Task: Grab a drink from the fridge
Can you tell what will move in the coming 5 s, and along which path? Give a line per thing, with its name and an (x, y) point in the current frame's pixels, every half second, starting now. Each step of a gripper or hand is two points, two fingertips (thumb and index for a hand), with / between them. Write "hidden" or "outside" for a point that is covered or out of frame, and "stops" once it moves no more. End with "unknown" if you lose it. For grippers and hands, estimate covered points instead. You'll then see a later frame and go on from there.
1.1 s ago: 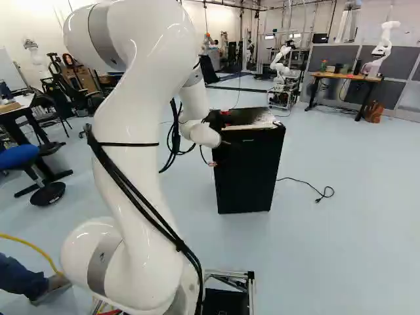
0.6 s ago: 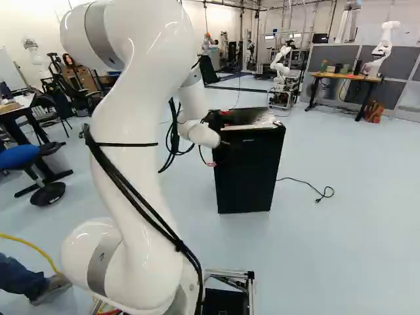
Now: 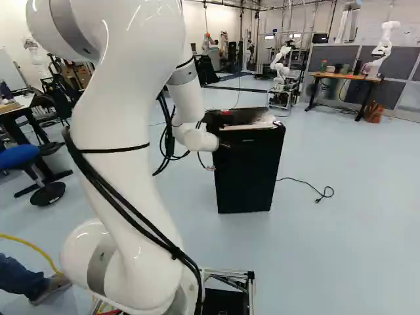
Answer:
red soda can: (225, 117) (225, 117) (225, 117) (225, 117) (225, 117) (225, 117) (224, 117) (223, 114) (223, 110) stops
black robot gripper: (215, 142)/(237, 147) (209, 137)/(233, 142) (206, 130)/(230, 134) (209, 120)/(232, 123) (212, 115)/(233, 119) (216, 114)/(234, 117) (218, 114)/(232, 116) (218, 111)/(230, 113) (218, 107)/(230, 109) stops

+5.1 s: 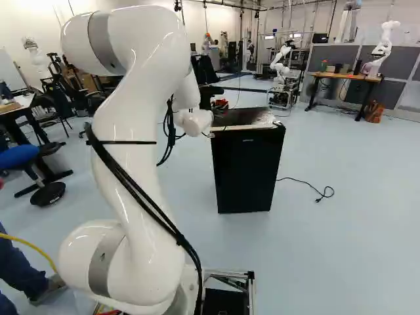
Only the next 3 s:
red soda can: (221, 108) (217, 110) (211, 116) (203, 127) (198, 140) (194, 149) (193, 154)
black robot gripper: (216, 105)/(228, 107) (212, 106)/(225, 108) (205, 113)/(220, 115) (198, 124)/(213, 126) (192, 136)/(207, 138) (188, 145)/(205, 147) (186, 150)/(203, 152)
human hand: (3, 182)/(1, 188) (15, 191)/(12, 198) (18, 188)/(14, 196) outside outside outside outside

